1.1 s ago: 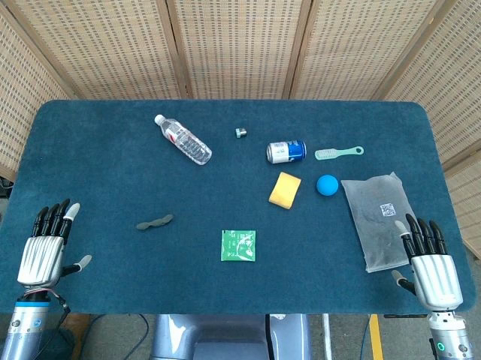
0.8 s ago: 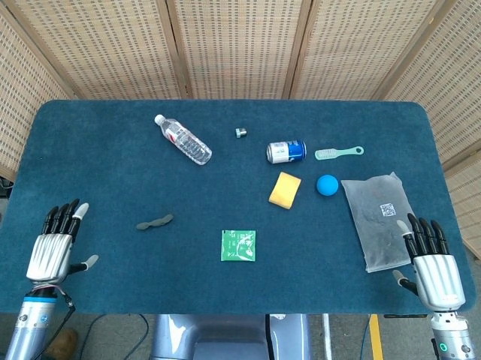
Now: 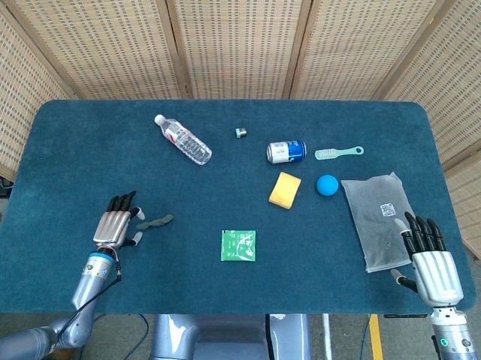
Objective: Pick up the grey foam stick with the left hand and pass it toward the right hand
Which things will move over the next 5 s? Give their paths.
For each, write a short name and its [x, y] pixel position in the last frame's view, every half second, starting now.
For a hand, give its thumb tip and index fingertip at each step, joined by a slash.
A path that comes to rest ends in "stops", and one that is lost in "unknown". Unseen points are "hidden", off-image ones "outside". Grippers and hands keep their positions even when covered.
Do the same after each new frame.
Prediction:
grey foam stick: [155, 222] [155, 222] [156, 222] [157, 222] [157, 220] [166, 216] [186, 210] [240, 211] [262, 212] [271, 216] [274, 218]
left robot hand: [141, 233]/[144, 218] [143, 231]/[145, 220] [145, 229]/[147, 220] [146, 228]/[148, 220] [146, 226]/[148, 219] [154, 221]/[157, 215] [175, 218]/[179, 210] [227, 216]/[232, 209] [249, 217]/[253, 210] [257, 220]/[262, 214] [260, 221]/[265, 214]
right robot hand: [392, 270]/[396, 220] [391, 271]/[395, 220] [391, 271]/[395, 220] [392, 270]/[395, 220] [391, 270]/[395, 220] [383, 269]/[385, 217] [365, 263]/[365, 211] [335, 248]/[328, 204] [303, 227]/[295, 196] [287, 223]/[279, 202] [284, 222]/[277, 205]

